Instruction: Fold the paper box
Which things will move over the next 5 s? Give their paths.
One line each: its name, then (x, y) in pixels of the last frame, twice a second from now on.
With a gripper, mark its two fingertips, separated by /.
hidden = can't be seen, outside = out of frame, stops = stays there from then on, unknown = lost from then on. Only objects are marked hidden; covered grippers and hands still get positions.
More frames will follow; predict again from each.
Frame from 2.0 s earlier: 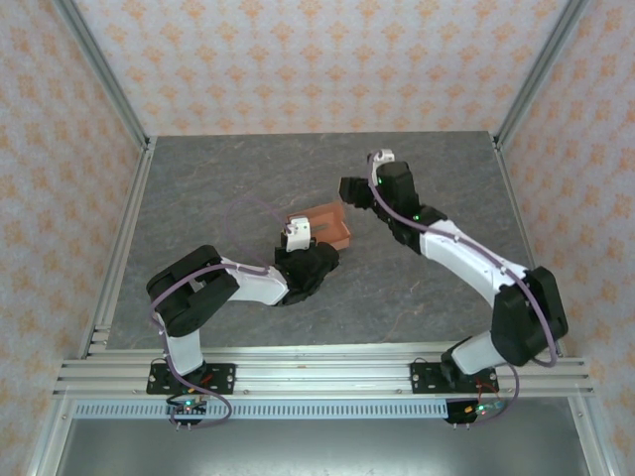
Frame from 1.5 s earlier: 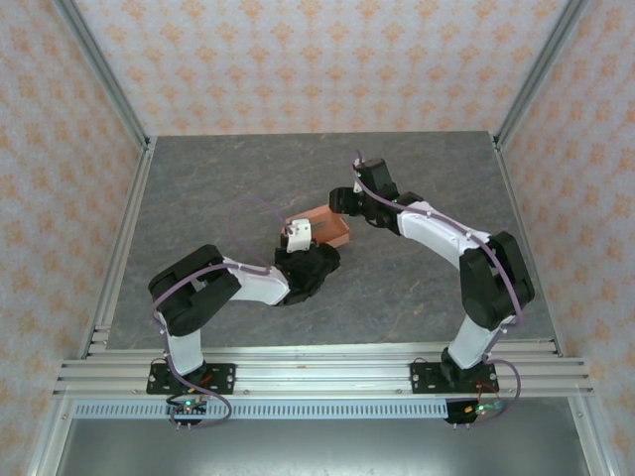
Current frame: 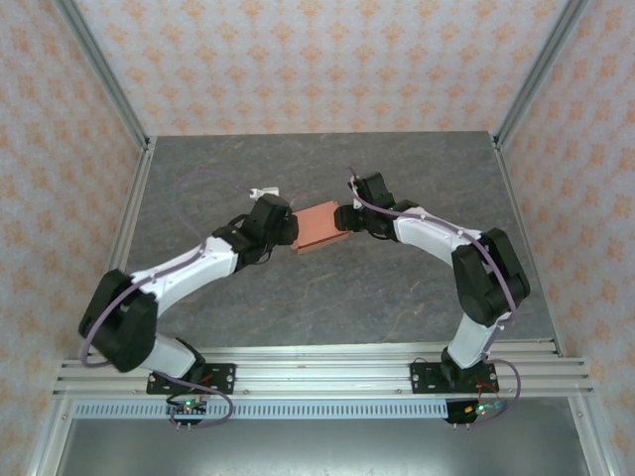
robot's left gripper: (271, 224)/(291, 223) (279, 233)/(297, 232) (280, 233)/(298, 233) (275, 213)/(296, 214) (285, 199)/(304, 201) (293, 217)/(309, 216) (295, 224)/(310, 222) (300, 224)/(308, 222) (303, 224)/(309, 223) (307, 225)/(313, 223) (309, 226)/(315, 224)
robot's right gripper: (340, 218)/(356, 217) (341, 223)/(357, 221) (342, 225)/(357, 222) (348, 220)/(365, 217) (333, 253)/(349, 255) (328, 241)/(341, 246) (339, 235)/(349, 240) (343, 236)/(344, 237) (344, 229)/(344, 229) (344, 222)/(344, 222) (345, 222)/(345, 222)

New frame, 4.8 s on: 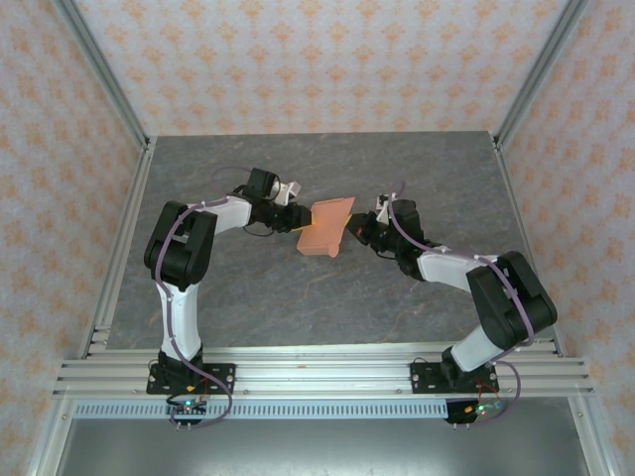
robot's left gripper: (309, 226)/(314, 224) (311, 226)/(317, 224) (318, 236)/(325, 233) (317, 238)/(324, 236) (287, 236)/(303, 235) (304, 252)/(330, 265) (314, 240)/(338, 250) (321, 237)/(339, 243) (320, 236)/(333, 242) (310, 231)/(320, 238) (301, 214)/(307, 224)
robot's right gripper: (345, 222)/(345, 222) (346, 222)/(346, 222) (338, 216)/(338, 216) (339, 218)/(339, 218) (335, 219)/(335, 219) (335, 218)/(335, 218) (335, 219)/(335, 219) (336, 218)/(336, 218) (336, 216)/(341, 219) (358, 195)/(373, 196) (369, 213)/(381, 205)

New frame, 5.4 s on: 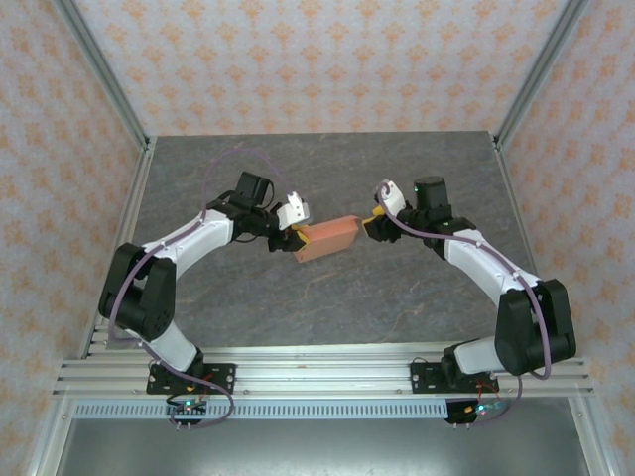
robot's right gripper: (364, 223)/(374, 213) (365, 226)/(373, 216) (364, 234)/(370, 226) (364, 225)/(368, 220) (362, 224)/(363, 224) (362, 224)/(362, 224) (361, 218)/(361, 218) stops

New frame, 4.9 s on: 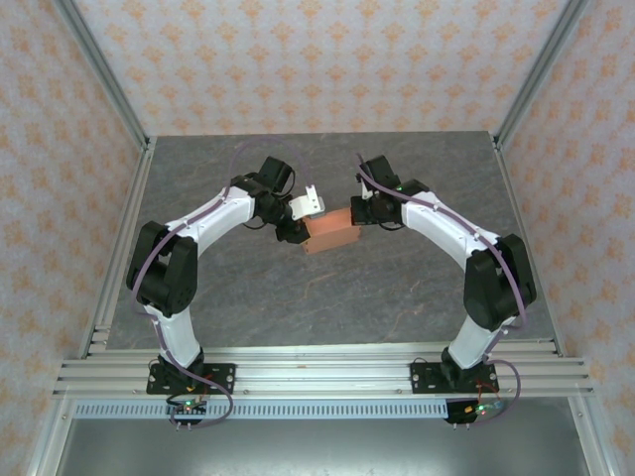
robot's left gripper: (305, 226)/(308, 235) (305, 226)/(308, 235) (305, 225)/(308, 234) (305, 224)/(307, 234) (304, 224)/(307, 233) (304, 222)/(308, 234) (296, 214)/(304, 231) (299, 212)/(310, 223) (307, 211)/(310, 214) (306, 210)/(306, 211) (304, 210)/(304, 210)

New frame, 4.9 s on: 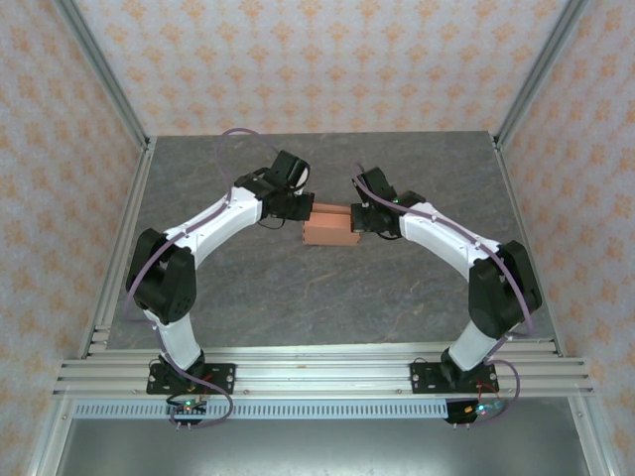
robot's left gripper: (304, 210)/(304, 210) (305, 209)/(305, 209) (303, 212)/(303, 212) (303, 216)/(303, 216) (302, 220)/(302, 220) (302, 221)/(302, 221) (298, 221)/(298, 221) stops
robot's right gripper: (363, 219)/(363, 219) (362, 218)/(362, 218) (363, 219)/(363, 219) (362, 219)/(362, 219) (362, 220)/(362, 220) (359, 223)/(367, 223) (353, 233)/(366, 231) (347, 241)/(365, 238) (355, 203)/(372, 207) (350, 208)/(362, 215) (351, 217)/(359, 223)

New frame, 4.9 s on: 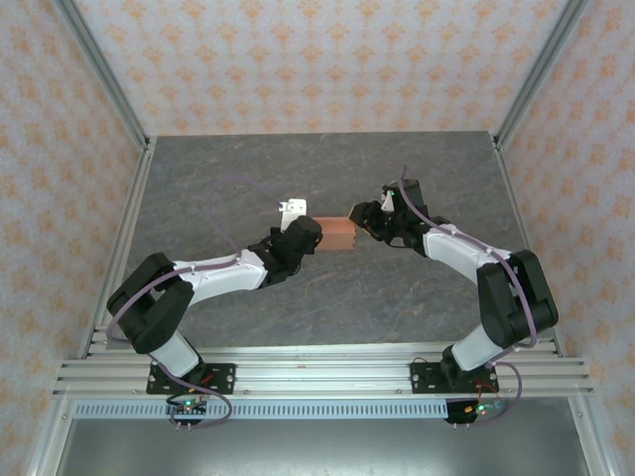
salmon pink paper box: (329, 233) (329, 234) (331, 237) (332, 239) (331, 242) (330, 245) stops
robot's left gripper: (297, 224)/(297, 224) (293, 226)/(298, 227) (287, 231)/(301, 232) (290, 235)/(309, 239) (294, 237)/(318, 244) (298, 240)/(325, 248) (296, 233)/(326, 241) (283, 239)/(304, 236) (283, 249)/(300, 245) (285, 247)/(305, 247) (284, 243)/(308, 248)

